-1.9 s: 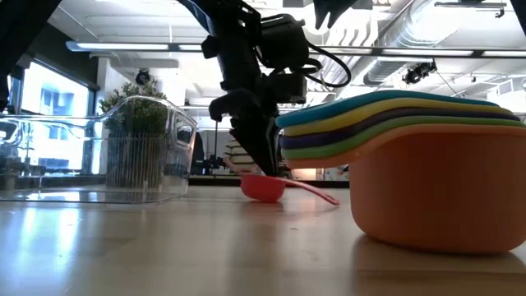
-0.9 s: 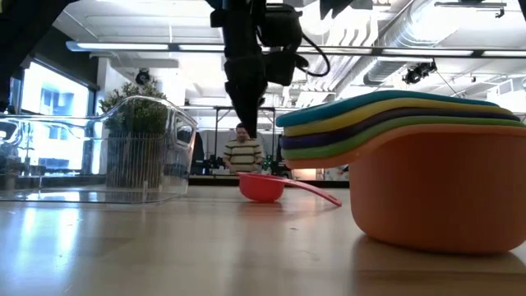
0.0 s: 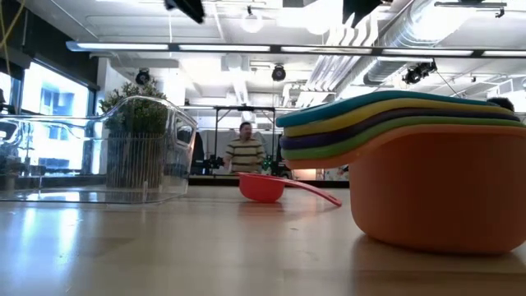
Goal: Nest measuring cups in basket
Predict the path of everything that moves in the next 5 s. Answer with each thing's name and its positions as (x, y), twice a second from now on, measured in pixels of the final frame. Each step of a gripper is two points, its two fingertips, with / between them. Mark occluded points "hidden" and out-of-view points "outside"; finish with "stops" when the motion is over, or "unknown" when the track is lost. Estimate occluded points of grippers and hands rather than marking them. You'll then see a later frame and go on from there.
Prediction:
red measuring cup: (273, 188) (273, 188) (273, 188) (273, 188) (273, 188) (273, 188) (273, 188) (273, 187) (264, 152) (266, 90) (315, 35)
robot's left gripper: (203, 25)/(204, 20) outside outside outside outside outside outside outside outside stops
robot's right gripper: (342, 24)/(350, 27) (324, 51)/(331, 56) (308, 69)/(317, 76) (273, 83)/(281, 94) (270, 108)/(276, 117) (265, 147)/(269, 151) (262, 181)/(266, 183) (265, 190)/(267, 190) (265, 174)/(266, 174) (268, 118)/(268, 118) (318, 97)/(318, 97)

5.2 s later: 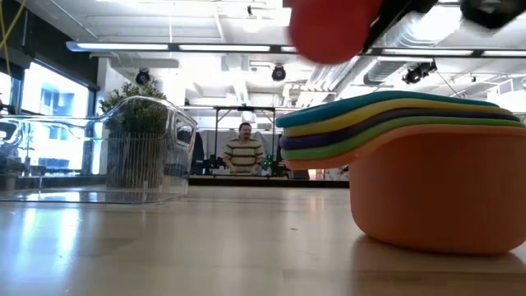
red measuring cup: (339, 15) (403, 8) (419, 45) (429, 51) (394, 23) (431, 0) hidden hidden hidden hidden hidden
robot's left gripper: outside outside outside outside outside outside outside outside (197, 24)/(195, 14) (242, 81)/(242, 74) (266, 151)/(267, 147)
robot's right gripper: (362, 56)/(362, 56) (440, 51)/(440, 51) (444, 99)/(445, 99) (464, 104)/(464, 104) (420, 59)/(420, 59) (463, 6)/(463, 6) outside outside outside outside outside

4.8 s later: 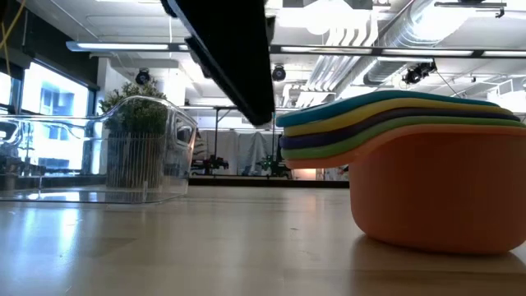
orange measuring cup: (431, 185) (437, 187) (443, 190) (445, 192) (448, 191) (454, 189) (460, 187) stops
green measuring cup: (421, 166) (430, 167) (441, 169) (447, 171) (450, 170) (456, 169) stops
purple measuring cup: (417, 154) (426, 154) (439, 155) (447, 156) (450, 156) (457, 156) stops
yellow measuring cup: (413, 141) (422, 141) (438, 141) (448, 141) (451, 141) (457, 142) stops
teal measuring cup: (406, 127) (417, 126) (436, 125) (449, 124) (451, 124) (458, 127) (459, 134) stops
robot's left gripper: (262, 124)/(263, 117) (288, 161)/(292, 154) (357, 127)/(369, 111) (305, 138)/(310, 129) (336, 214)/(347, 209) (423, 187)/(448, 173) (440, 152)/(464, 134) (314, 9)/outside outside outside outside
robot's right gripper: outside outside outside outside outside outside outside outside outside outside (472, 19)/(473, 19)

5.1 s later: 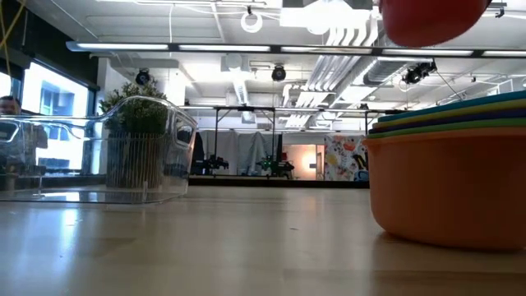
red measuring cup: (440, 5) (453, 54) (448, 69) (452, 71) (452, 102) (450, 125) stops
robot's right gripper: (471, 28)/(471, 28) (495, 93)/(495, 93) (471, 101)/(471, 101) (488, 101)/(489, 101) (471, 120)/(492, 119) (462, 76)/(490, 75) (389, 87)/(430, 95) (495, 136)/outside (467, 110)/(513, 113) (419, 7)/(444, 10) outside

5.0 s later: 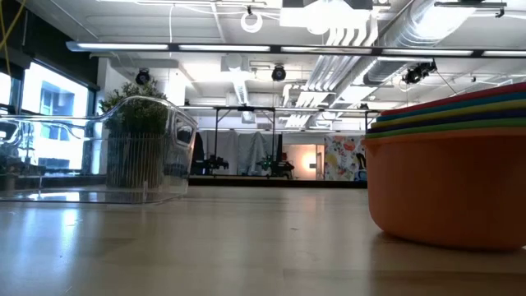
robot's right gripper: outside outside outside (447, 11)/(452, 16) outside outside outside outside outside outside outside

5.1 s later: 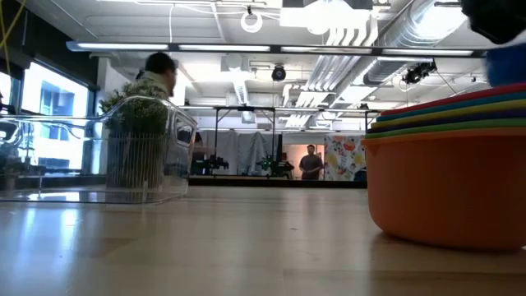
blue measuring cup: (514, 66) (419, 25) (372, 0) (410, 18) (452, 46) (458, 62) (455, 70) (449, 103) (452, 114) stops
robot's right gripper: outside (427, 56)/(427, 56) (382, 16)/(382, 16) (432, 51)/(432, 51) (479, 88)/(479, 88) (472, 101)/(472, 101) (474, 108)/(474, 108) (464, 107)/(474, 111) (464, 89)/(477, 95) (466, 79)/(479, 84) (398, 79)/(410, 85)

